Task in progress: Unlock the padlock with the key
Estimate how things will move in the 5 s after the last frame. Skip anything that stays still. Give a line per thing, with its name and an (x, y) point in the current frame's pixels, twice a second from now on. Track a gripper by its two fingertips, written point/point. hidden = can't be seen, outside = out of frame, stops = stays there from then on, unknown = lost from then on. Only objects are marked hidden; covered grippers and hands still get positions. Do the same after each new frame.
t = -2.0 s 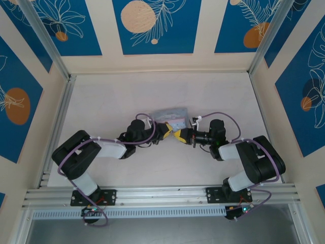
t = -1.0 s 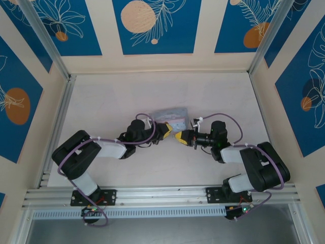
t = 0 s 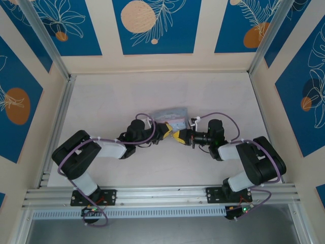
small blue padlock: (170, 130) (169, 132) (168, 135) (167, 138) stops
small silver keys on a ring: (172, 135) (175, 136) (178, 137) (181, 138) (180, 137) (178, 134) (177, 134) (176, 133) (175, 131) (172, 124) (171, 120)
robot's left gripper: (170, 129)/(171, 128) (170, 129)/(171, 128) (168, 133)/(168, 132) (164, 138)/(170, 132) (160, 130)/(168, 126) (172, 127)/(177, 125) (177, 126)/(179, 124) (178, 127)/(179, 127) (178, 129)/(178, 129) (169, 117)/(169, 117) (170, 116)/(170, 116)
robot's right gripper: (174, 135)/(174, 135) (173, 133)/(173, 133) (177, 136)/(177, 136) (183, 137)/(183, 137) (183, 138)/(183, 138) (179, 135)/(179, 135) (178, 135)/(178, 135) (178, 135)/(178, 135) (178, 134)/(178, 134) (187, 121)/(191, 127) (180, 114)/(182, 118)

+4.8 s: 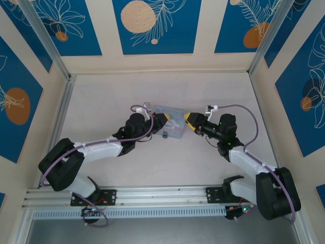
small silver keys on a ring: (170, 120) (173, 120) (172, 119) (171, 118) (170, 118) (170, 117) (170, 118) (174, 120) (178, 124) (179, 125) (179, 121)
robot's left gripper: (168, 117)/(168, 117) (171, 116)/(171, 116) (170, 114)/(170, 114) (170, 113)/(170, 113) (170, 113)/(170, 113) (169, 113)/(169, 113) (169, 113)/(169, 113) (152, 122)/(160, 114) (152, 140)/(163, 143) (159, 138)/(168, 141) (167, 132)/(175, 134)
robot's right gripper: (185, 116)/(186, 120) (175, 112)/(176, 114) (172, 114)/(173, 116) (171, 117)/(171, 118) (171, 117)/(171, 118) (171, 116)/(171, 117) (172, 116)/(172, 116) (176, 120)/(177, 120) (180, 124)/(180, 124) (182, 124)/(182, 124) (181, 121)/(182, 121)

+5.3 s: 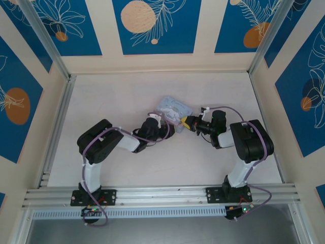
light blue tin box: (174, 114) (174, 114) (175, 113) (175, 113) (175, 113) (175, 112) (169, 115) (166, 116) stops
small silver keys on a ring: (180, 120) (180, 120) (180, 120) (180, 120) (180, 120) (180, 120) (176, 124) (174, 126) stops
robot's left gripper: (168, 128)/(174, 128) (168, 127)/(173, 126) (167, 128)/(171, 126) (168, 126)/(170, 124) (167, 124)/(169, 123) (168, 123)/(169, 123) (163, 126)/(164, 126) (163, 121)/(163, 121) (166, 120)/(166, 120) stops
robot's right gripper: (182, 120)/(182, 120) (182, 120)/(182, 120) (182, 120)/(182, 120) (182, 120)/(182, 120) (182, 120)/(182, 120) (182, 120)/(182, 120) (179, 121)/(179, 121) (176, 134)/(176, 134) (175, 133)/(175, 133) (175, 129)/(175, 129) (174, 126)/(174, 126)

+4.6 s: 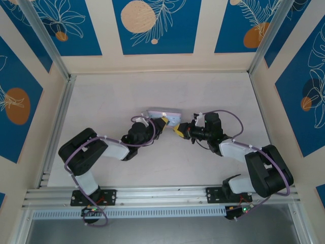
robot's left gripper: (167, 121)/(167, 121) (167, 121)/(167, 121) (167, 121)/(167, 121) (167, 121)/(167, 121) (167, 122)/(167, 121) (168, 122)/(168, 122) (167, 121)/(167, 121) (168, 121)/(168, 121) (170, 126)/(170, 126) (168, 131)/(168, 130) (170, 130)/(170, 130)
robot's right gripper: (175, 129)/(175, 129) (174, 125)/(174, 125) (174, 125)/(174, 125) (174, 126)/(174, 126) (175, 127)/(175, 127) (174, 126)/(174, 126) (173, 125)/(173, 125) (172, 123)/(172, 123) (174, 120)/(178, 128) (175, 133)/(182, 134) (173, 138)/(180, 136)

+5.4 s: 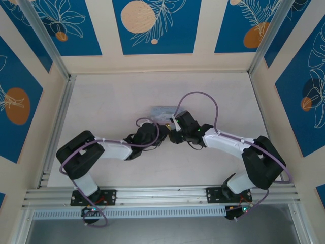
light blue tin box: (168, 119) (167, 119) (167, 119) (165, 118) (164, 115) (164, 115) (165, 115) (166, 114) (167, 114) (168, 110) (167, 108)
small blue padlock: (170, 129) (169, 128) (169, 132) (167, 136) (166, 134) hidden hidden hidden (168, 132) (177, 119) (191, 118)
small silver keys on a ring: (171, 134) (171, 133) (171, 138) (169, 140) (167, 138) hidden hidden hidden (167, 137) (175, 124) (188, 121)
robot's left gripper: (170, 130)/(170, 130) (169, 129)/(169, 129) (166, 137)/(169, 134) (154, 142)/(163, 132) (141, 115)/(153, 106) (137, 114)/(151, 105) (139, 113)/(152, 105) (137, 118)/(152, 112) (141, 120)/(153, 116) (150, 118)/(157, 115) (147, 120)/(159, 114)
robot's right gripper: (172, 135)/(177, 133) (171, 135)/(177, 132) (170, 135)/(178, 136) (164, 124)/(171, 127) (163, 131)/(171, 133) (161, 134)/(171, 135) (166, 134)/(169, 134) (169, 133)/(171, 134) (168, 132)/(169, 133) (172, 123)/(173, 124) (189, 111)/(190, 112)

